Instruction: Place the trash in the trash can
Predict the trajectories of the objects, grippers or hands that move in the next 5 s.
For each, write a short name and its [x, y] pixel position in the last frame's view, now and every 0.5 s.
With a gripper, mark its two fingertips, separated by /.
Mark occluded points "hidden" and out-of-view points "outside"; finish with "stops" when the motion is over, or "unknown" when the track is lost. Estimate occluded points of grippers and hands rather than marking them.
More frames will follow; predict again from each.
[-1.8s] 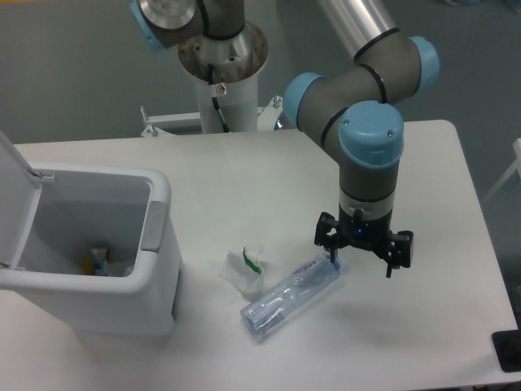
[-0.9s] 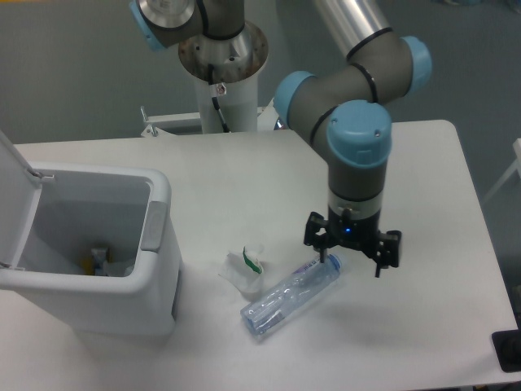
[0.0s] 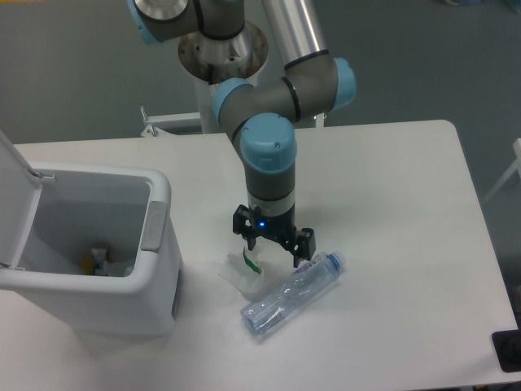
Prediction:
crumpled white and green wrapper: [243, 271] [240, 272] [236, 273] [234, 274] [240, 278] [255, 286] [265, 287] [205, 265] [104, 239] [109, 257] [120, 272]
gripper: [296, 262]/[254, 246] [273, 270]/[234, 254] [262, 268]/[250, 263] [253, 269]/[253, 269] [264, 271]/[264, 271] [279, 279]/[279, 279] [306, 284]/[306, 284] [237, 254]/[237, 254] [124, 228]/[120, 227] [149, 232]/[86, 203] [209, 237]/[142, 211]

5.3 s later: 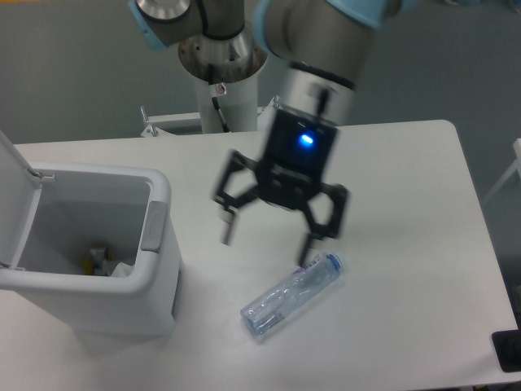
clear plastic bottle: [291, 296] [291, 296] [291, 296] [291, 296] [291, 296] [291, 296] [291, 296] [292, 295] [295, 293] [299, 294] [295, 305]
gripper: [299, 259]/[231, 239] [388, 294]/[327, 283] [373, 305]/[319, 295] [351, 312]/[301, 295] [298, 329]/[255, 306] [278, 329]/[241, 303] [272, 338]/[238, 310] [275, 337]/[241, 310] [269, 333]/[248, 317] [296, 332]/[278, 321] [299, 351]/[276, 341]

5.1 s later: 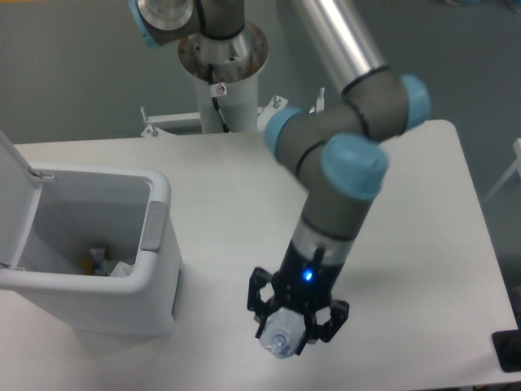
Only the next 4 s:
crumpled white and green wrapper: [120, 272] [120, 272] [120, 272] [120, 272] [120, 272] [120, 272] hidden hidden [118, 261]
clear plastic bottle: [295, 308] [261, 293] [193, 255] [119, 213] [75, 215] [82, 237] [91, 261] [78, 265] [72, 266]
gripper: [292, 348]/[268, 338] [265, 319]/[236, 300] [185, 243]/[158, 214] [111, 228]/[85, 195] [49, 229]/[24, 194] [63, 239]/[31, 190] [123, 242]/[72, 181] [249, 264]/[186, 222] [360, 273]/[307, 251]

